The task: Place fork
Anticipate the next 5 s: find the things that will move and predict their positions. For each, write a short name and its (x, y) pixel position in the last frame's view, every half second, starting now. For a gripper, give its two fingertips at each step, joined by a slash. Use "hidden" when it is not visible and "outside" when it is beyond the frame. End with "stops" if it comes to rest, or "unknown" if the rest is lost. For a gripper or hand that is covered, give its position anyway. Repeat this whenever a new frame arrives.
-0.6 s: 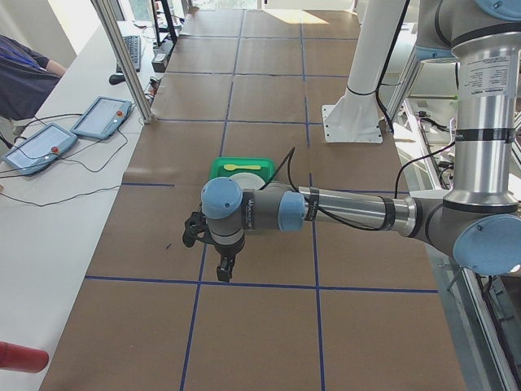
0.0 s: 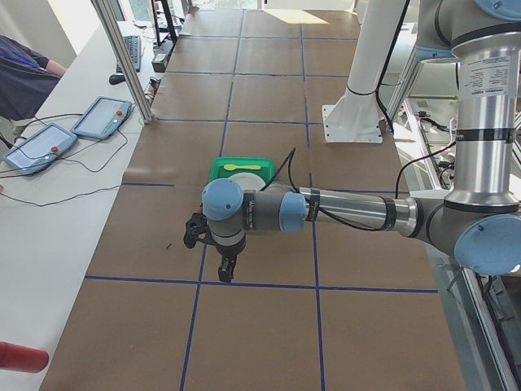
pale plastic fork: hidden hidden (244, 198) (244, 198) (244, 198) (244, 198) (244, 198) (244, 198) (239, 199) (235, 201) (234, 208)
robot gripper: (225, 283)/(226, 279) (223, 256)/(225, 253) (222, 229)/(223, 226) (226, 213)/(227, 211) (235, 207)/(235, 205) (243, 202)/(243, 200) (246, 202)/(246, 199) (247, 202)/(247, 198) (242, 203)/(242, 200) (237, 205)/(238, 202) (237, 213)/(237, 210)

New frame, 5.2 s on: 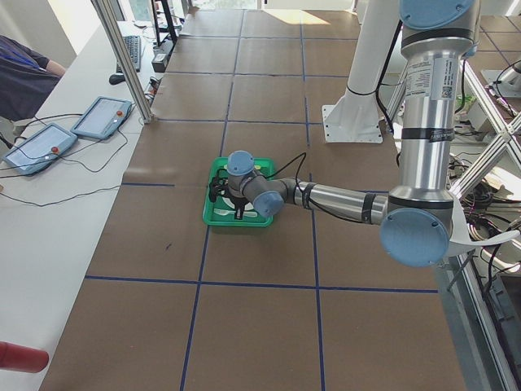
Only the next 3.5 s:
robot gripper: (238, 219)/(239, 216) (238, 224)/(239, 221) (229, 242)/(230, 237) (219, 260)/(221, 255) (214, 275)/(217, 269) (217, 284)/(219, 278) (219, 293)/(221, 288) (221, 298)/(222, 294)

